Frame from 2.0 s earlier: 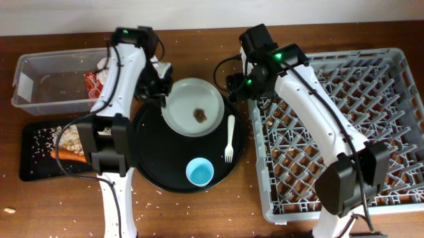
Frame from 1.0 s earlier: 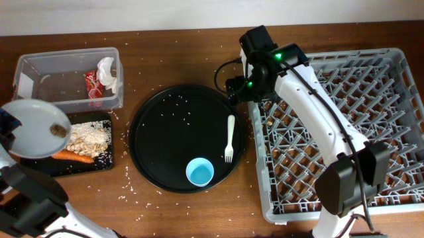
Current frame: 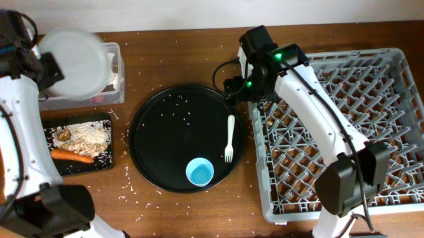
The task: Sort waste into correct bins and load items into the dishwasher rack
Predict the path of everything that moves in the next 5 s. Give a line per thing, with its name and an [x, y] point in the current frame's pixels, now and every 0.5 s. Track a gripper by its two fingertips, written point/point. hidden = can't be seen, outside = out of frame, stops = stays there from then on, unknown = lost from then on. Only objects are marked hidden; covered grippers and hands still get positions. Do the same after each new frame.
grey plate: [75, 64] [151, 40] [197, 44] [207, 50] [208, 57] [223, 61] [360, 103] [340, 94] [339, 89] [351, 109] [357, 114]
robot's left gripper: [45, 82]/[45, 82] [148, 38]/[148, 38] [171, 46]/[171, 46] [178, 54]/[178, 54] [177, 63]/[177, 63] [168, 63]/[190, 61] [145, 43]/[175, 44] stops
robot's right gripper: [227, 100]/[254, 96] [231, 61]/[256, 62] [234, 65]/[259, 66] [225, 63]/[252, 62] [234, 60]/[241, 59] [255, 64]/[256, 64] [388, 106]/[389, 106] [364, 86]/[365, 86] [366, 81]/[367, 81] [357, 85]/[372, 83] [359, 91]/[381, 105]

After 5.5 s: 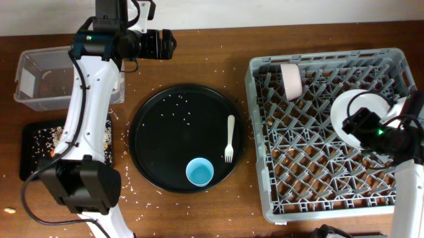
grey plate: [362, 119] [363, 119] [363, 119] [360, 117] [357, 115] [345, 97] [335, 88] [331, 91] [328, 95] stops
robot's left gripper: [144, 43]/[175, 43] [144, 43]/[175, 43] [144, 43]/[175, 43] [144, 43]/[175, 43] [144, 42]/[175, 43] [139, 41]/[171, 42] [130, 39]/[164, 40] [127, 39]/[160, 40] [126, 39]/[160, 40] [130, 37]/[164, 37] [131, 42]/[164, 42]
robot's right gripper: [345, 121]/[366, 140] [365, 139]/[382, 158] [367, 145]/[378, 157] [365, 146]/[367, 149] [376, 137]/[376, 137] [391, 92]/[391, 92] [370, 76]/[371, 76] [369, 73]/[369, 73] [332, 76]/[370, 67] [285, 78]/[319, 72] [247, 91]/[276, 78]

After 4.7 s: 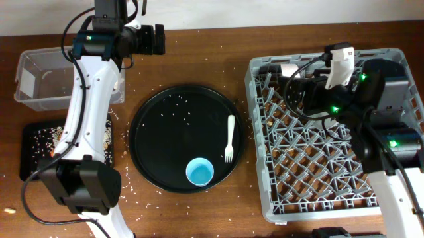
blue cup: [199, 172] [199, 172] [199, 172] [199, 172] [197, 162] [190, 113] [187, 70] [191, 72] [203, 78] [201, 76] [205, 67]
robot's left gripper: [130, 37]/[164, 37] [130, 45]/[164, 45] [114, 67]/[149, 65] [165, 146]/[191, 148] [184, 169]/[190, 170] [171, 85]/[171, 85] [152, 59]/[152, 59] [186, 73]/[186, 73] [199, 82]/[199, 82] [198, 78]/[198, 78] [196, 76]/[194, 71]
robot's right gripper: [279, 80]/[311, 73] [230, 95]/[260, 85] [217, 112]/[249, 107] [233, 113]/[266, 111] [234, 113]/[266, 111] [224, 92]/[257, 83] [235, 64]/[255, 43] [202, 79]/[214, 57] [196, 79]/[204, 64] [196, 85]/[205, 68] [204, 78]/[209, 64]

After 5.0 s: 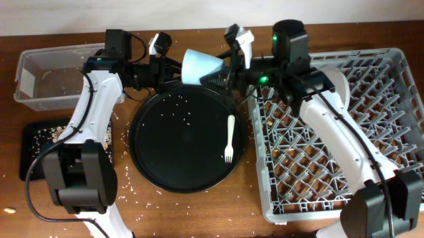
blue cup: [202, 68] [256, 79] [295, 122] [296, 139] stops
white plastic fork: [230, 139] [230, 139] [230, 139] [230, 139] [229, 138] [228, 137] [231, 139] [242, 138] [281, 122] [268, 119] [266, 120]
round black tray: [187, 138] [187, 138] [187, 138] [187, 138] [188, 138] [191, 138] [194, 139] stops
robot's left gripper: [196, 76]/[194, 71] [187, 75]/[192, 72] [152, 79]/[164, 76] [151, 81]/[163, 78] [143, 87]/[161, 82] [142, 88]/[160, 84] [139, 89]/[162, 83] stops
robot's right gripper: [202, 79]/[207, 65] [247, 77]/[260, 74] [301, 129]/[323, 130] [280, 118]/[315, 119] [215, 134]/[237, 128] [222, 141]/[236, 137] [232, 141]/[232, 141] [237, 139]/[237, 139] [281, 116]/[281, 116] [267, 127]/[283, 125] [269, 97]/[299, 94]

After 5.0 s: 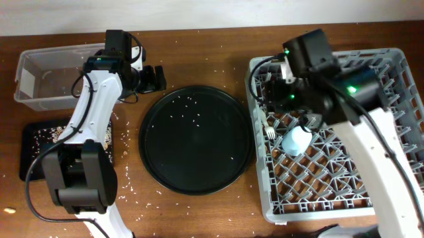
robot's left gripper: [137, 90]/[165, 83] [137, 90]/[165, 83] [136, 90]/[165, 83] [136, 90]/[165, 83] [128, 93]/[156, 85] [97, 103]/[133, 104] [103, 152]/[139, 152] stops
robot's right gripper: [269, 97]/[299, 94] [293, 102]/[338, 99] [318, 120]/[358, 122] [296, 144]/[330, 142] stops

